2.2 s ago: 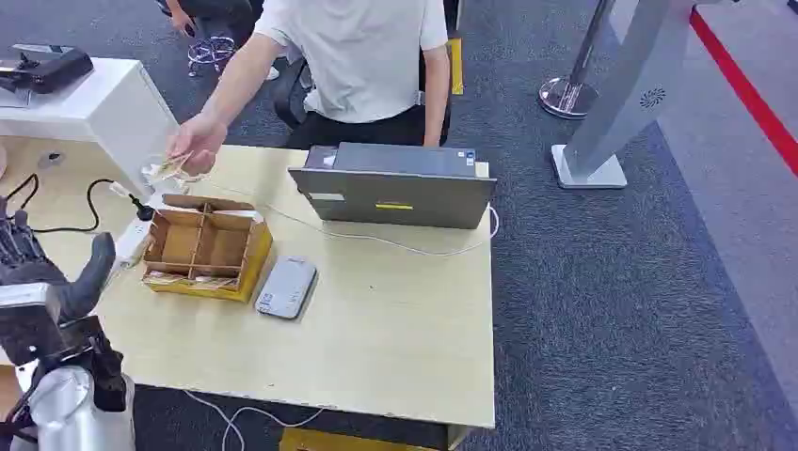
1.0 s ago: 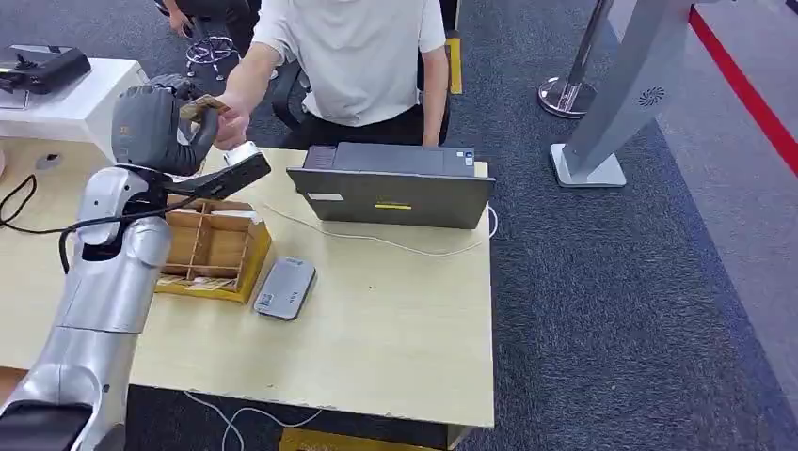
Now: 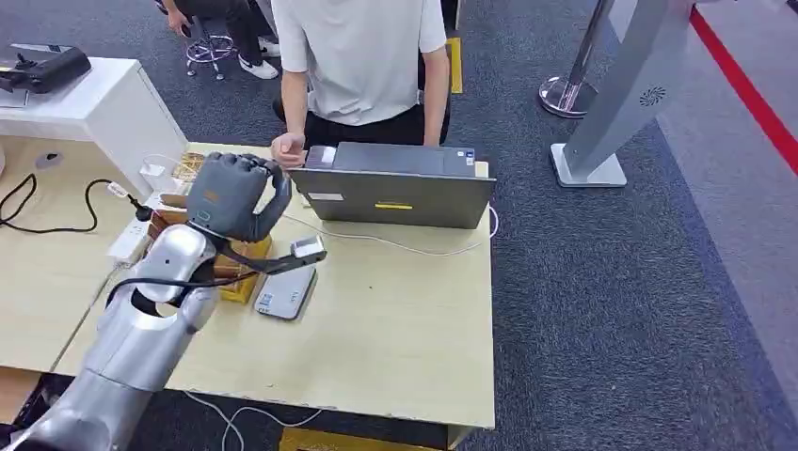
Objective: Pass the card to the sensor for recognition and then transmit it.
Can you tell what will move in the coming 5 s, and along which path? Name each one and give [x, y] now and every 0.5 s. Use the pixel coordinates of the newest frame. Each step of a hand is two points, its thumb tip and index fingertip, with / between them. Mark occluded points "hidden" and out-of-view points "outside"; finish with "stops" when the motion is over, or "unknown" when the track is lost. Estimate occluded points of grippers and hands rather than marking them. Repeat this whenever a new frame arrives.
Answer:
gold patterned card: [301, 199] [302, 201] [303, 203] [238, 152] [237, 189] [232, 184] [238, 185] [261, 216] [287, 254] [289, 260] hidden
grey five-fingered robot hand: [286, 179]/[277, 169] [277, 185]/[258, 140] [268, 191]/[239, 111] [244, 193]/[231, 113] [244, 203]/[233, 120] [243, 185]/[242, 166] [247, 186]/[244, 173] [266, 220]/[264, 206] [289, 260]/[291, 244] [288, 268]/[291, 253] [284, 266]/[287, 251]
human hand on the left: [281, 152]/[295, 161] [294, 168]/[297, 179] [307, 183]/[298, 197] [229, 146]/[232, 157] [233, 178]/[226, 184] [236, 166]/[241, 179] [253, 161]/[259, 174] [293, 150]/[300, 159] stops

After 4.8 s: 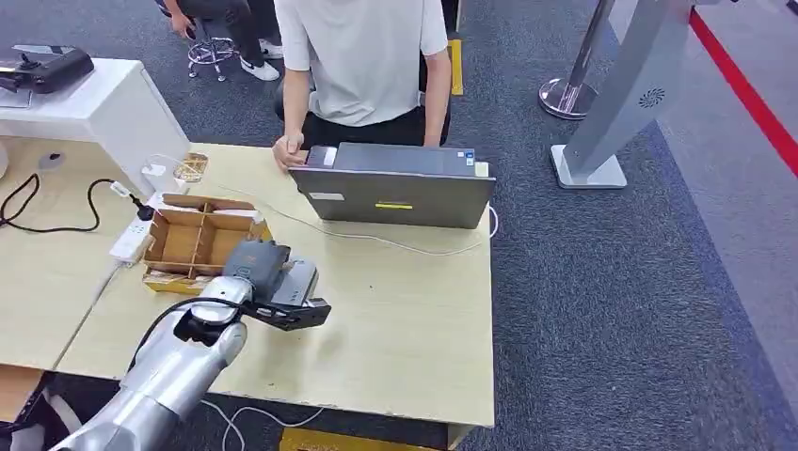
gold patterned card: hidden hidden hidden hidden [247, 158] [242, 159] [241, 164] [237, 172] stops
grey five-fingered robot hand: [284, 273]/[287, 258] [277, 246]/[280, 231] [242, 181]/[241, 166] [205, 129]/[204, 105] [216, 146]/[218, 83] [237, 209]/[242, 135] [241, 319]/[242, 253] [208, 307]/[206, 240] stops
human hand on the left: [295, 150]/[303, 161] [285, 152]/[293, 165] [233, 153]/[241, 173] [209, 123]/[207, 142] [231, 145]/[225, 156] [237, 161]/[229, 166] [237, 171]/[229, 179] [246, 175]/[240, 184] [266, 166]/[265, 175] [286, 157]/[290, 167] [294, 153]/[301, 163]

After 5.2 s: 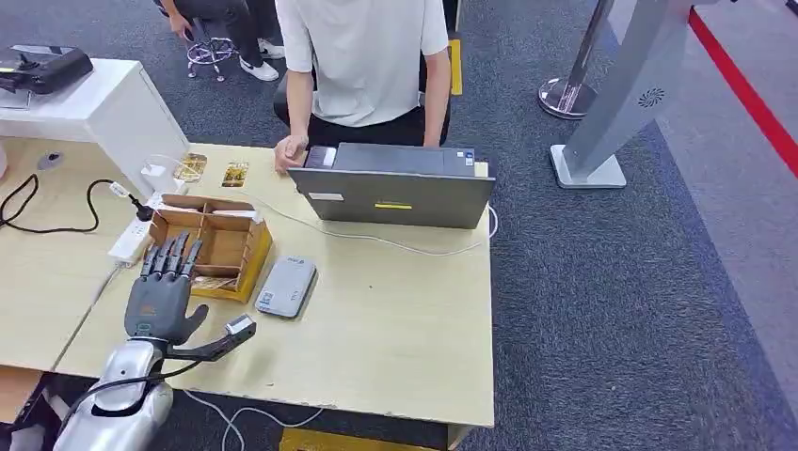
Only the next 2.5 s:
gold patterned card: [209, 283] [208, 285] [204, 287] [193, 301] [181, 315] [175, 324]
grey five-fingered robot hand: [204, 308]/[199, 240] [194, 294]/[194, 279] [192, 290]/[192, 277] [179, 237]/[179, 222] [166, 183]/[165, 167] [158, 151]/[157, 135]
human hand on the left: [294, 153]/[301, 163] [293, 152]/[299, 163] [292, 152]/[298, 163] [246, 143]/[249, 163] [200, 134]/[199, 163] [172, 128]/[170, 163]

